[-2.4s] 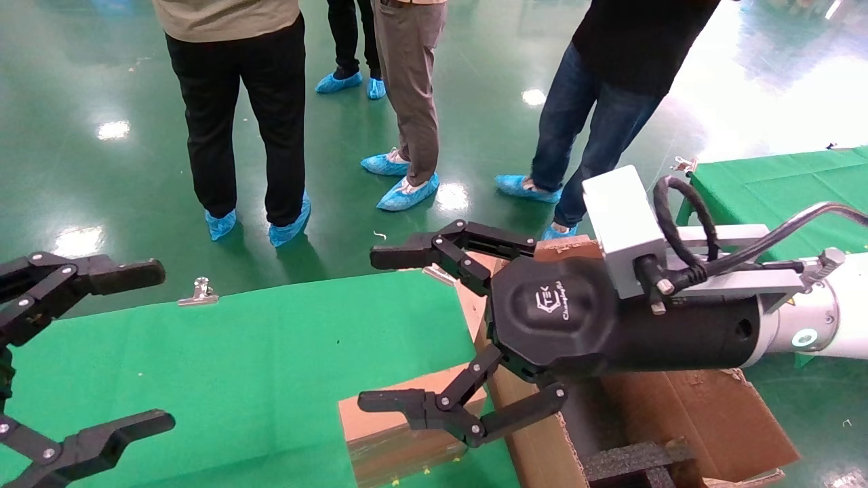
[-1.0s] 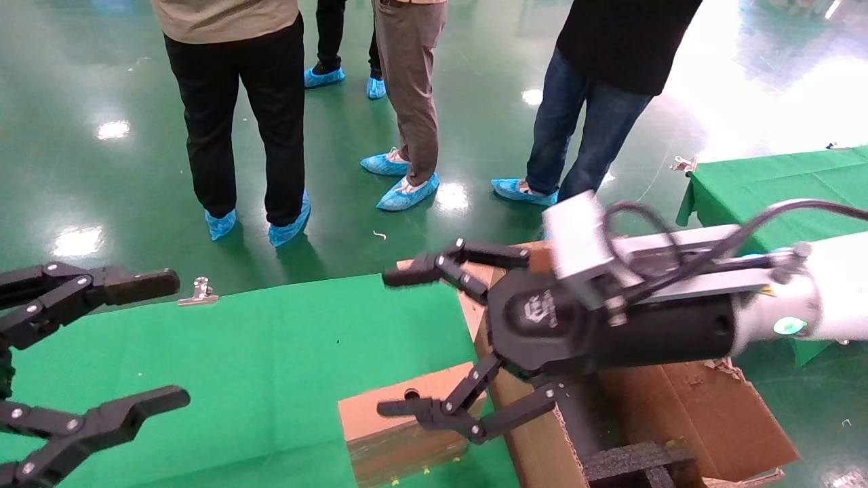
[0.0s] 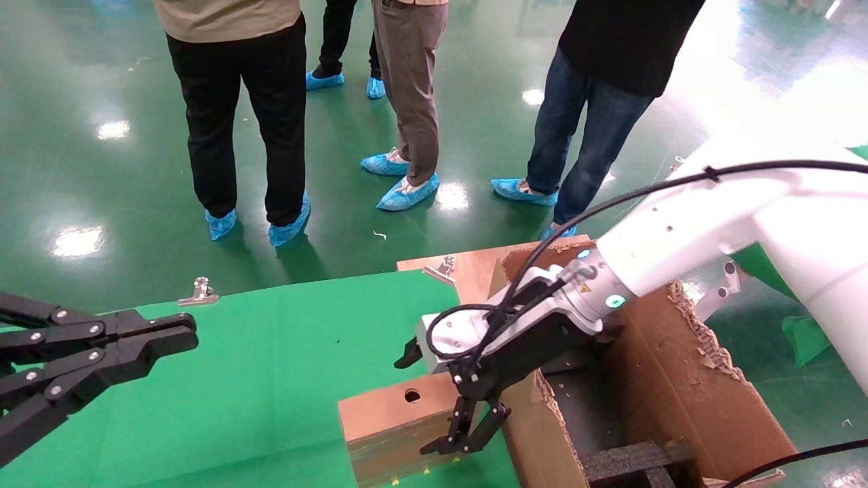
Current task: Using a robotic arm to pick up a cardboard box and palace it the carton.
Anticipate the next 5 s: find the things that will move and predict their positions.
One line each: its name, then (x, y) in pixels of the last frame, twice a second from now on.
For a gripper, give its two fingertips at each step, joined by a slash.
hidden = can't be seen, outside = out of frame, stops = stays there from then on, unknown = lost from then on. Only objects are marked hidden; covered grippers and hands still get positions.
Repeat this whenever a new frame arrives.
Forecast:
small brown cardboard box: (410, 427) (410, 427) (410, 428) (410, 430) (412, 436) (409, 342) (474, 311) (557, 301) (640, 292) (660, 300) (664, 312)
robot's left gripper: (90, 370)/(89, 353) (90, 365)/(89, 358) (90, 367)/(89, 355) (86, 388)/(83, 338) (67, 426)/(64, 314) (52, 446)/(50, 305) stops
robot's right gripper: (428, 438)/(407, 372) (450, 436)/(420, 378) (454, 440)/(423, 385) (448, 435)/(423, 390) (438, 424)/(426, 400) (432, 335)/(426, 318) (457, 250)/(451, 233) (570, 244)/(567, 228) (678, 278)/(676, 262) (705, 296)/(704, 283) (695, 299)/(694, 287)

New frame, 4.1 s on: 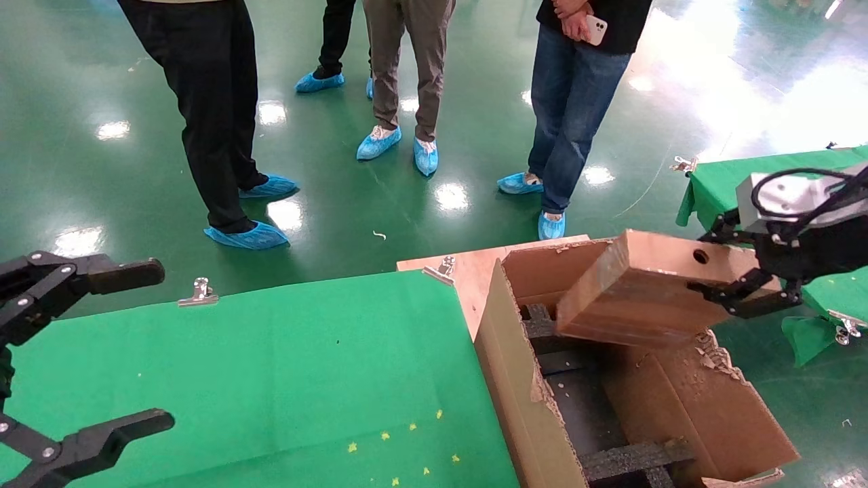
small brown cardboard box: (656, 290) (660, 302) (665, 314) (673, 326) (682, 328) (680, 318) (694, 328) (697, 337) (684, 342) (669, 351) (657, 365)
robot's right gripper: (689, 282)/(688, 267) (704, 298)/(702, 285) (693, 299)/(692, 288) (693, 308)/(697, 300) (698, 310)/(705, 305) (701, 306)/(709, 302) (710, 320)/(720, 317) (709, 322)/(720, 320) (693, 326)/(703, 324) (675, 339)/(684, 337) (658, 351)/(667, 349)

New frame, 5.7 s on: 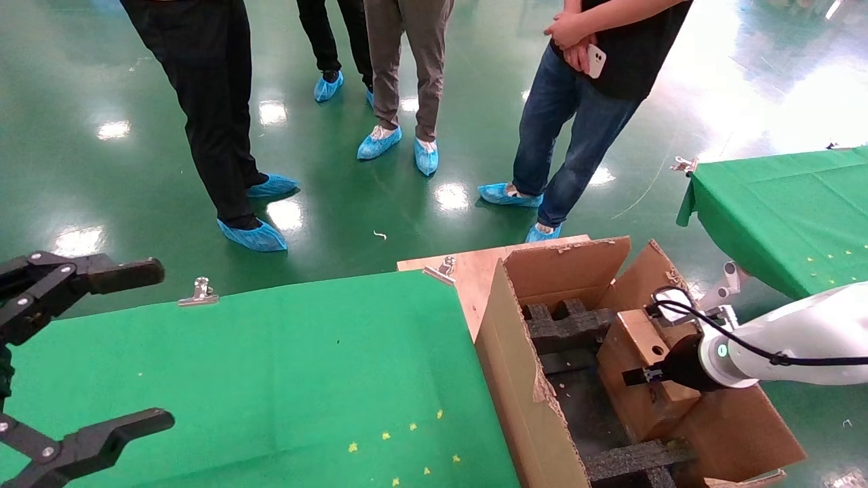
small brown cardboard box: (648, 374) (642, 379) (642, 381) (638, 388) (634, 397) (630, 406) stops
robot's right gripper: (644, 370)/(653, 368) (638, 377)/(646, 375) (636, 379)/(647, 376) (629, 364)/(653, 358) (600, 291)/(639, 283) (533, 237)/(575, 229) (512, 237)/(554, 229) (461, 266)/(499, 248) (403, 303)/(435, 266) (365, 338)/(388, 274) (366, 375)/(376, 270)

